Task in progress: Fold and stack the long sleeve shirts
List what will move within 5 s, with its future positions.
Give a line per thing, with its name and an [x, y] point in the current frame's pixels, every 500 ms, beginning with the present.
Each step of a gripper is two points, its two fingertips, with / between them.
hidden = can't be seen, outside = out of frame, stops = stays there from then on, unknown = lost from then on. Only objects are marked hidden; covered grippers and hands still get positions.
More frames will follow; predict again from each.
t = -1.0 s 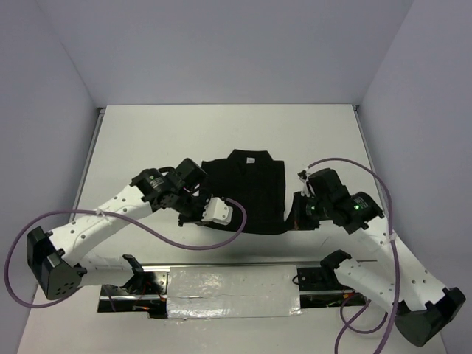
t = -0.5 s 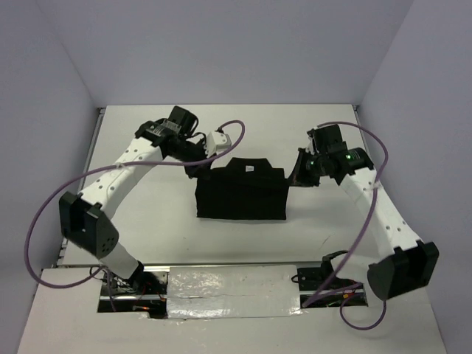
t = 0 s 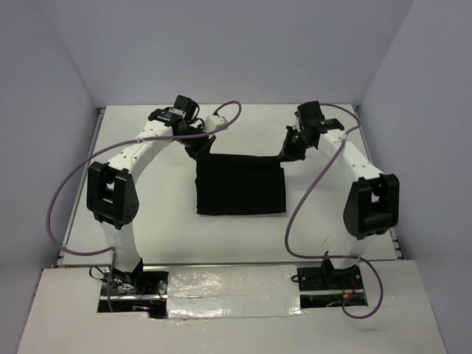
black long sleeve shirt: [240, 184] [242, 177] [245, 176] [245, 176] [245, 176] [245, 175] [271, 171] [298, 166] [304, 164] stops
robot's left gripper: [207, 160]/[207, 160] [210, 154]/[210, 155] [194, 132]/[206, 140] [207, 149]/[217, 156] [209, 171]/[219, 178] [204, 166]/[214, 173] [177, 149]/[189, 154] [160, 145]/[173, 149] [148, 146]/[161, 150] [138, 181]/[152, 185] [134, 192]/[148, 199]
robot's right gripper: [279, 160]/[279, 160] [277, 153]/[277, 153] [287, 132]/[293, 135] [274, 154]/[275, 155] [272, 171]/[279, 174] [275, 174]/[282, 176] [306, 176]/[306, 176] [337, 158]/[345, 160] [343, 147]/[365, 159] [315, 195]/[331, 211] [310, 195]/[325, 209]

